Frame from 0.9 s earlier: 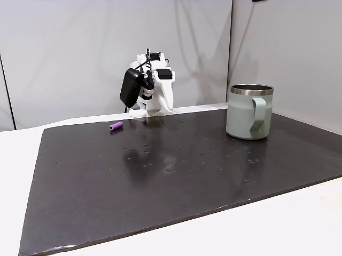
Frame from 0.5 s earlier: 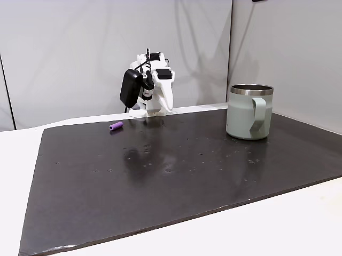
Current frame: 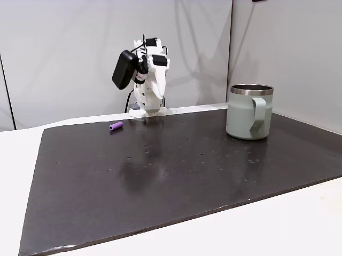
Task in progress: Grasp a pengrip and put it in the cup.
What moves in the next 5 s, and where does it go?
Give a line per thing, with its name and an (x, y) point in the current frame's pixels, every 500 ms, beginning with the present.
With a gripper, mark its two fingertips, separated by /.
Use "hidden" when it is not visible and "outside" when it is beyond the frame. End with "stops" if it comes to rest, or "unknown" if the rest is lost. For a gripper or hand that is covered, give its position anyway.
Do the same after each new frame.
purple pen grip: (116, 126) (116, 126) (116, 126) (116, 126) (116, 126) (116, 124) (115, 118) (122, 109) (160, 88) (205, 74) (237, 73)
white robot gripper: (160, 99)/(162, 98) (127, 75)/(129, 77) (111, 97)/(120, 97) (106, 116)/(119, 117) (108, 125)/(121, 127) (111, 124)/(120, 127) (112, 118)/(118, 120) (120, 108)/(124, 111) (157, 88)/(161, 90) (202, 74)/(207, 74) (234, 74)/(240, 73)

